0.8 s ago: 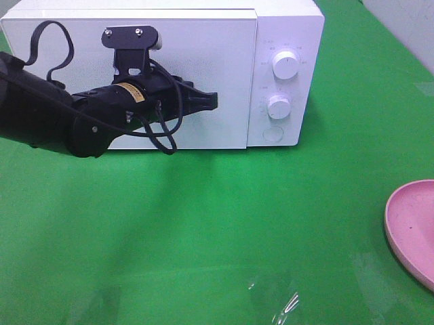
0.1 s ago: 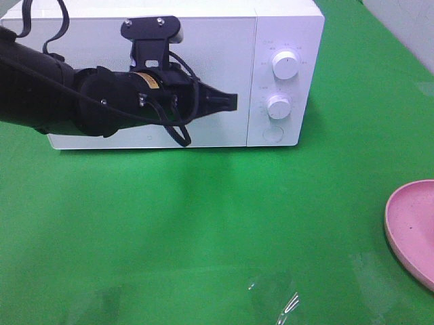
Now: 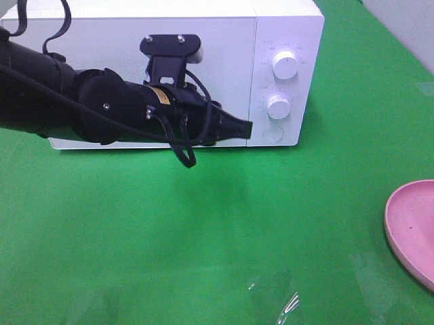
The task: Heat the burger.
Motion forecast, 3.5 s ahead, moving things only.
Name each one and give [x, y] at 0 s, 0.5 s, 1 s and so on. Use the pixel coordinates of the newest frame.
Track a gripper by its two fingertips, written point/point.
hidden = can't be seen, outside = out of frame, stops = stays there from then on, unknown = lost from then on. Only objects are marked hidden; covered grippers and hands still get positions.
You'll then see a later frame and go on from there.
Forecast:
black robot gripper: [250, 132]/[249, 127] [224, 242]/[232, 229] [54, 203]/[128, 215] outside outside outside outside outside

